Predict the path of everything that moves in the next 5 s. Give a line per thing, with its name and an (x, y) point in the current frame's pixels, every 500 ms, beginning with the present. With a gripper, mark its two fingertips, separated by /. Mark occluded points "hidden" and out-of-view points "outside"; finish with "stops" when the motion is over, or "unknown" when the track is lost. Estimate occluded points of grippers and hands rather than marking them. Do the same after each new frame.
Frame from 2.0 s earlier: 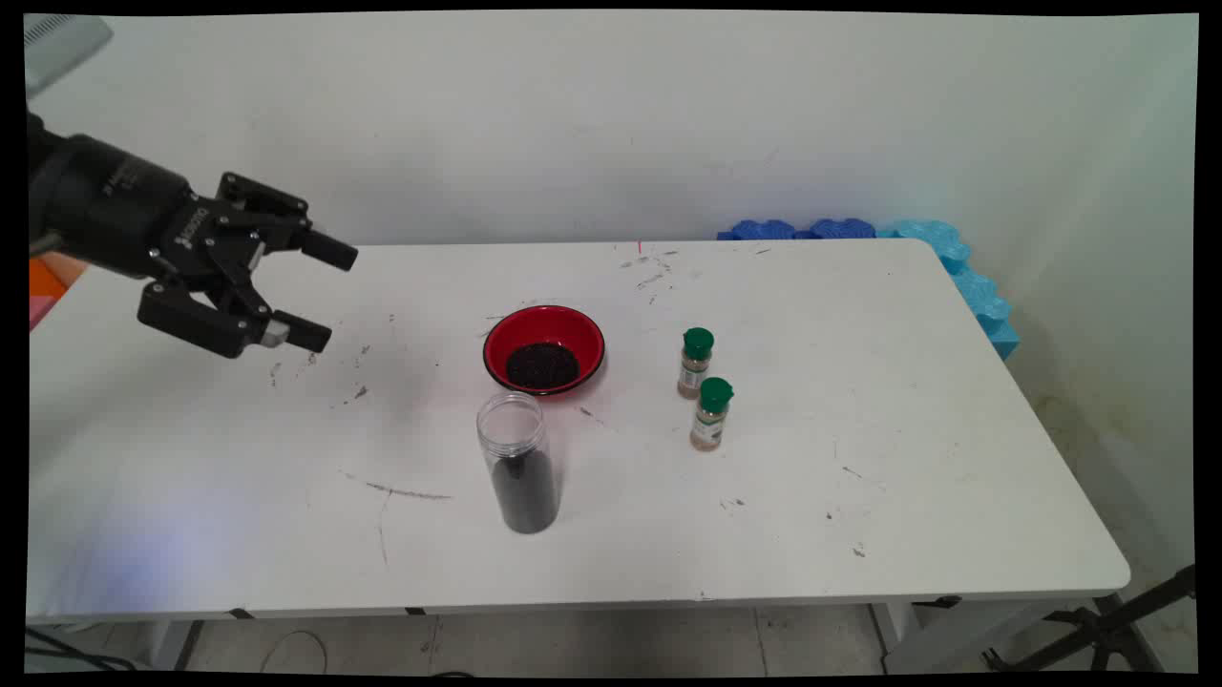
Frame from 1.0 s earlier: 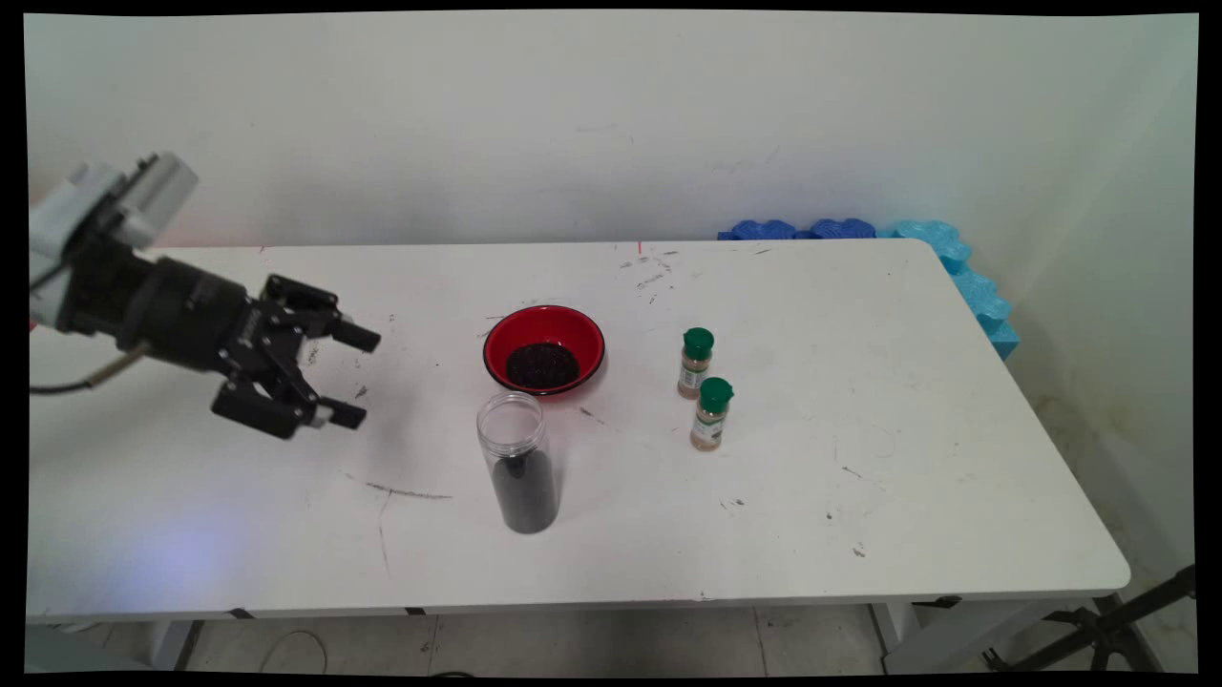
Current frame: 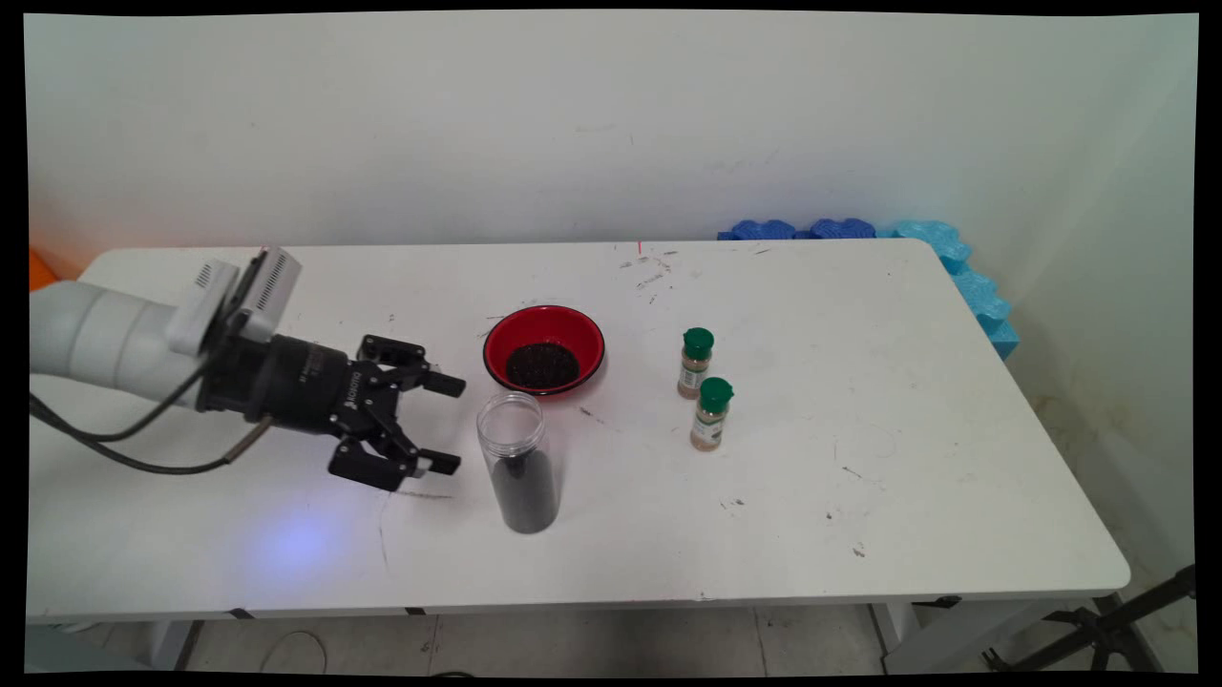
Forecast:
clear plastic jar: (519, 462) (519, 462) (519, 462) (519, 460) (518, 455) (509, 445) (489, 425) (471, 400) (478, 367) (490, 350) (502, 335)
black two-finger gripper: (464, 387)/(458, 466) (487, 397)/(484, 474) (508, 405)/(508, 481) (522, 410)/(521, 480) (530, 414)/(529, 473) (521, 406)/(519, 462) (496, 381)/(496, 440) (484, 358)/(482, 402) (493, 323)/(491, 355) (504, 309)/(504, 330) (515, 297)/(518, 307)

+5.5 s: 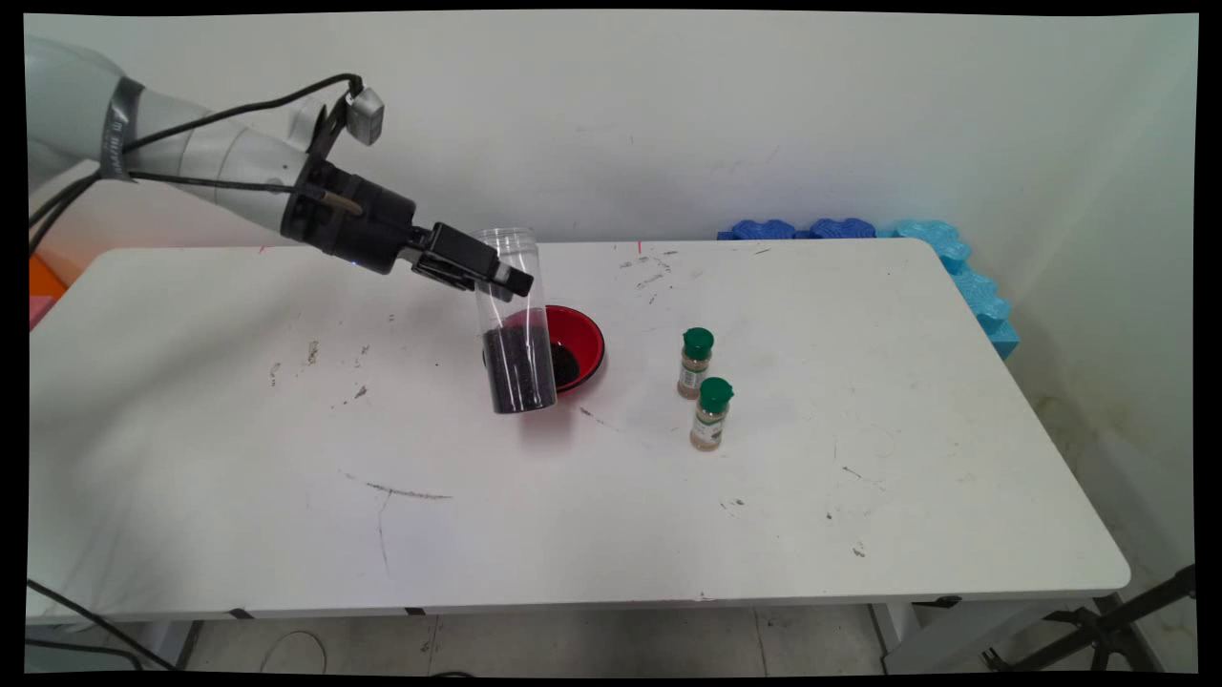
clear plastic jar: (514, 321) (519, 326) (524, 329) (530, 331) (535, 323) (541, 312) (550, 301) (564, 291) (579, 278) (589, 268) (596, 265)
black two-finger gripper: (525, 286)/(531, 286) (520, 297)/(534, 284) (516, 309)/(537, 282) (512, 320)/(540, 279) (516, 322)/(542, 274) (520, 322)/(543, 267) (530, 320)/(549, 260) (546, 314)/(561, 253) (560, 306)/(573, 244) (570, 300)/(581, 238) (577, 298)/(587, 236)

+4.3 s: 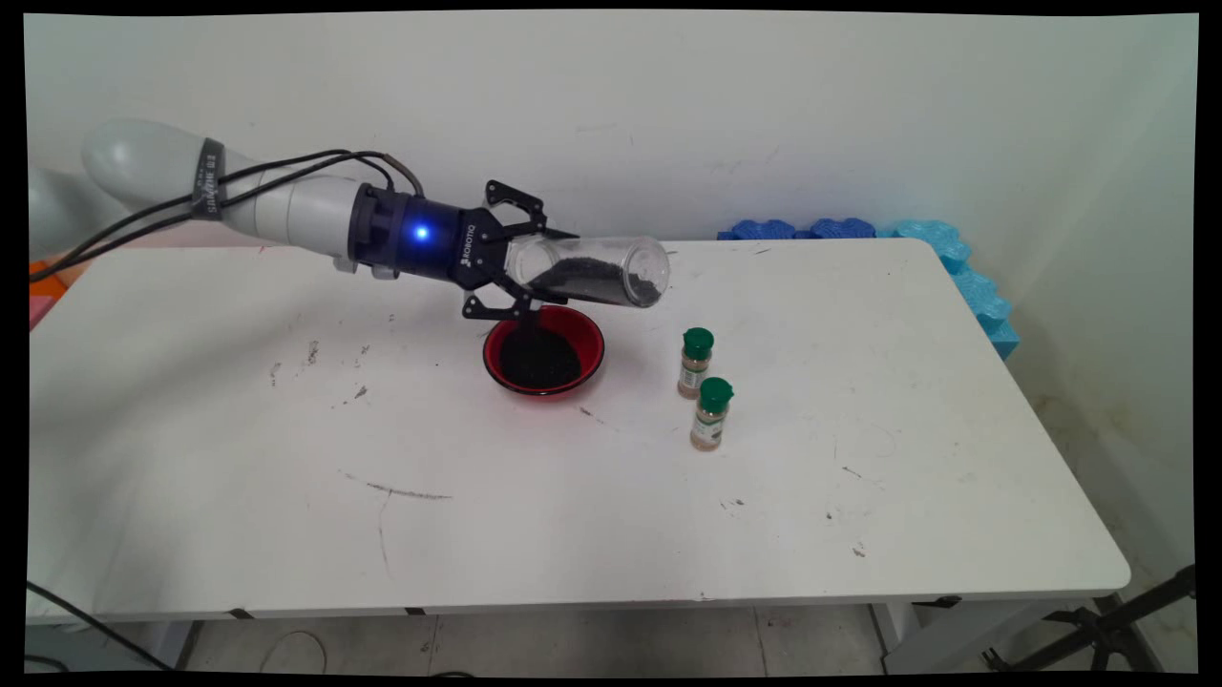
clear plastic jar: (586, 269) (593, 267) (600, 264) (595, 282) (585, 305) (571, 311) (555, 307) (539, 304) (523, 305) (523, 316) (534, 345)
black two-finger gripper: (567, 302)/(578, 239) (574, 299)/(584, 237) (581, 296)/(590, 235) (575, 308)/(590, 245) (566, 315)/(586, 257) (558, 306)/(576, 263) (550, 289)/(562, 265) (541, 272)/(549, 267) (533, 263)/(535, 279) (536, 276)/(533, 307) (543, 301)/(541, 346)

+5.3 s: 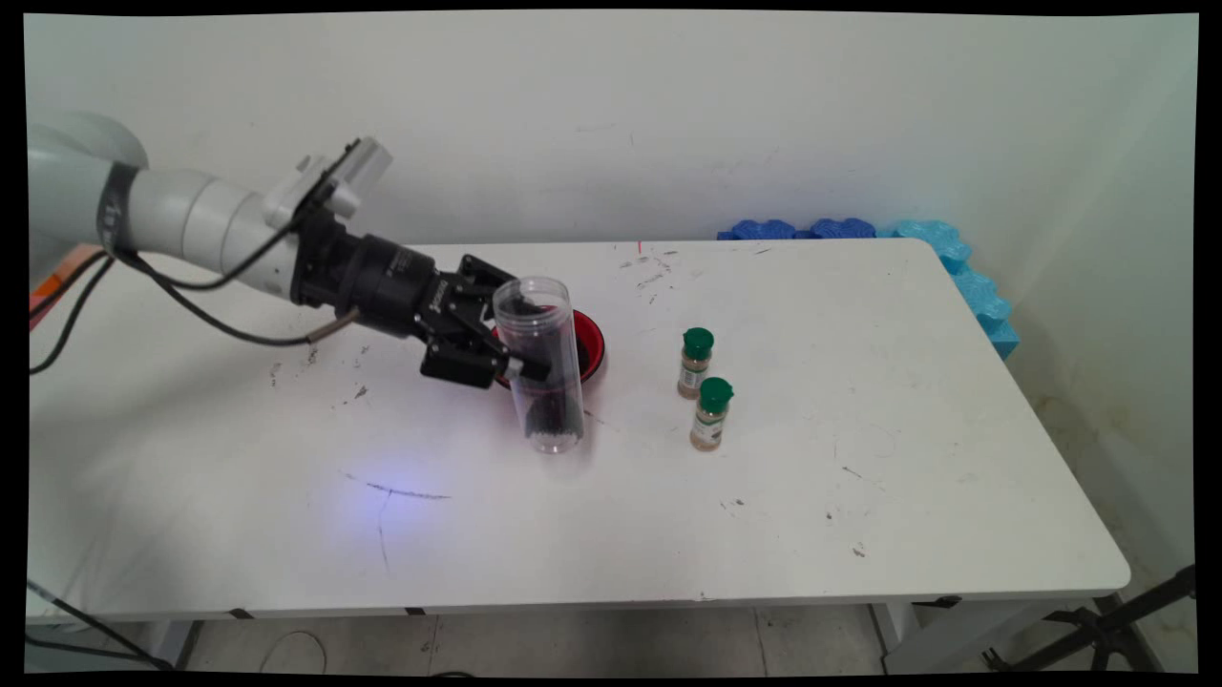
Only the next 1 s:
clear plastic jar: (542, 365) (546, 396) (552, 414)
black two-finger gripper: (548, 319)/(546, 372) (556, 348)/(554, 408) (563, 363)/(559, 426)

